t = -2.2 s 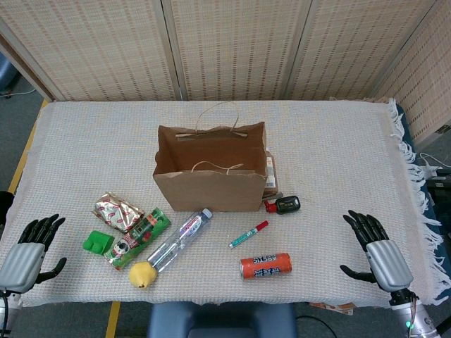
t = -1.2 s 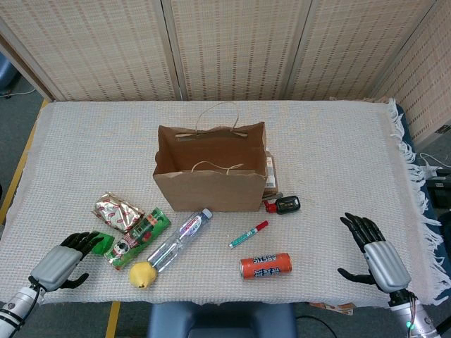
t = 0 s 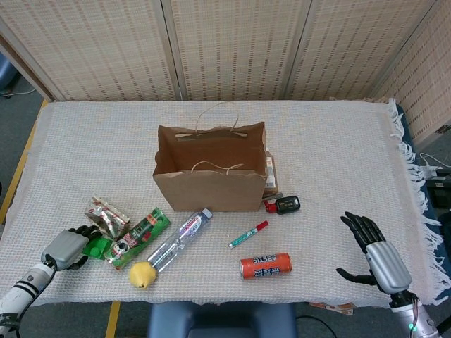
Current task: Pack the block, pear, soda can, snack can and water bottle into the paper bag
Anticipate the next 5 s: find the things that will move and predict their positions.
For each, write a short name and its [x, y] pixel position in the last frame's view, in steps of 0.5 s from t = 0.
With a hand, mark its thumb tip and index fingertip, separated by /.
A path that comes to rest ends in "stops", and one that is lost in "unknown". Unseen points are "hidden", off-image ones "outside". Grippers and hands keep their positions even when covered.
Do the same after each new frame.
green toy block: [97, 248] [99, 244] [74, 201] [77, 138] [163, 127] [209, 158] [227, 172] [244, 175] stops
gold foil snack packet: [108, 218] [116, 213] stops
left robot hand: [87, 257]/[101, 234] [89, 254]/[102, 232] [69, 213]/[71, 189] [77, 154]/[67, 128] [160, 144]/[157, 113] [198, 162]/[200, 122] [165, 167]/[168, 136] [103, 170]/[108, 163] [92, 230]/[103, 208] [101, 279]/[119, 247] [118, 301]/[139, 271]

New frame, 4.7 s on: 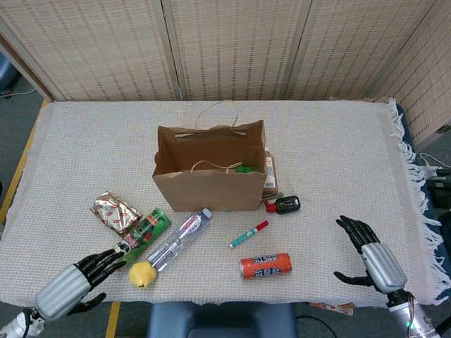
yellow pear: [142, 275] [142, 275] hidden [142, 275] [141, 276] [130, 259] [95, 186] [154, 151] [196, 154] [219, 172] hidden
clear water bottle: [179, 241] [179, 241] [179, 241] [178, 240] [179, 242] [184, 245] stops
left robot hand: [105, 294]/[125, 263] [126, 306]/[148, 276] [144, 300]/[166, 270] [143, 290]/[164, 262] [145, 288]/[157, 269] [137, 269]/[143, 253] [106, 195]/[105, 177] [165, 157]/[165, 139] [207, 162]/[209, 143] [203, 169]/[205, 137] [144, 198]/[145, 164]

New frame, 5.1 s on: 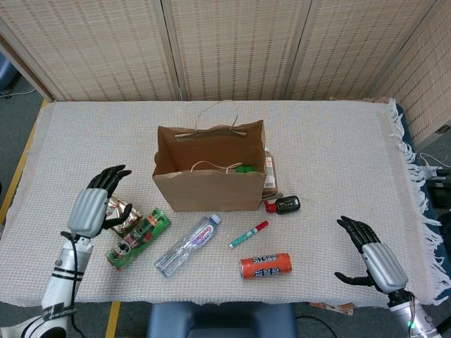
orange soda can: [266, 265] [266, 265] [266, 265] [266, 265] [267, 267] [261, 241] [268, 197] [256, 174] [250, 145] [226, 144] [202, 180]
left robot hand: [130, 205]/[131, 172] [74, 242]/[73, 205] [70, 246]/[67, 209] [69, 245]/[66, 208] [70, 246]/[66, 208] [71, 246]/[67, 208] [72, 245]/[69, 208] [72, 246]/[68, 208] stops
right robot hand: [335, 273]/[338, 220] [332, 278]/[330, 225] [316, 289]/[307, 239] [278, 282]/[265, 235] [264, 279]/[257, 251] [255, 252]/[251, 227] [257, 208]/[260, 179] [244, 185]/[253, 153] [238, 154]/[254, 125] [222, 148]/[237, 117] [229, 172]/[250, 123]

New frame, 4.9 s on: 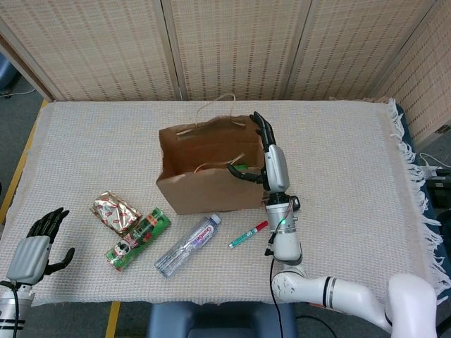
green toy block: [240, 174] [231, 182] stops
orange soda can: [204, 178] [192, 189] stops
brown paper bag: [212, 166] [211, 182] [205, 173] stops
left robot hand: [73, 249]/[69, 211] [76, 251]/[73, 213] [80, 250]/[78, 213] [81, 251]/[79, 213] [80, 252]/[78, 214] [81, 254]/[80, 216] [86, 259]/[88, 221] [97, 268]/[100, 230] [116, 266]/[115, 229] [134, 261]/[132, 226] [138, 256]/[136, 222]
right robot hand: [228, 165]/[251, 116] [233, 200]/[245, 149] [242, 187]/[256, 130] [259, 235]/[260, 178] [296, 259]/[292, 206] [335, 266]/[330, 217] [341, 266]/[336, 217] [333, 260]/[335, 210] [327, 259]/[330, 209] [325, 261]/[327, 211] [325, 262]/[326, 212]

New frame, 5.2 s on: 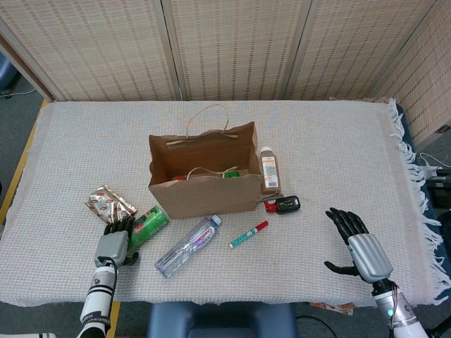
green snack can: [137, 235] [119, 225] [87, 196] [105, 154] [169, 146] [193, 166] [204, 179] stops
gold foil snack packet: [111, 206] [97, 216] [93, 219] stops
left robot hand: [137, 254]/[134, 219] [116, 242]/[111, 217] [91, 215]/[75, 191] [107, 173]/[92, 146] [158, 164]/[164, 132] [179, 173]/[194, 146] [176, 172]/[189, 140] [135, 198]/[133, 156] [94, 247]/[89, 207] [86, 254]/[81, 216] [85, 252]/[81, 215]
right robot hand: [325, 263]/[326, 212] [324, 264]/[326, 213] [323, 265]/[325, 214] [321, 265]/[321, 214] [321, 264]/[321, 213] [323, 264]/[323, 213] [324, 263]/[325, 212] [321, 260]/[323, 209] [303, 247]/[302, 195] [280, 227]/[273, 173] [264, 227]/[246, 174]

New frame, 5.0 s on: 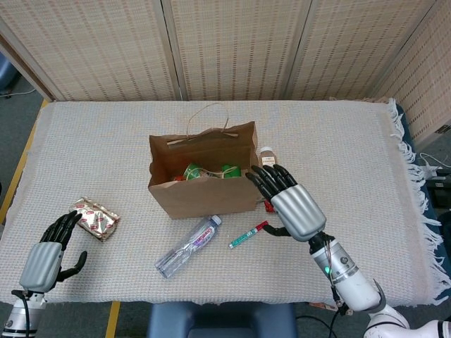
clear water bottle: [187, 247] [187, 247] [187, 247] [182, 251] [179, 255] [174, 254] [163, 224] [173, 164] [204, 146] [230, 158] [230, 157]
right robot hand: [264, 227]/[246, 174] [251, 265]/[218, 223] [242, 263]/[208, 227] [223, 265]/[187, 234] [206, 261]/[180, 238] [193, 256]/[176, 239] [186, 229]/[172, 208] [197, 178]/[187, 151] [215, 162]/[206, 125] [225, 173]/[215, 120] [249, 176]/[237, 122]

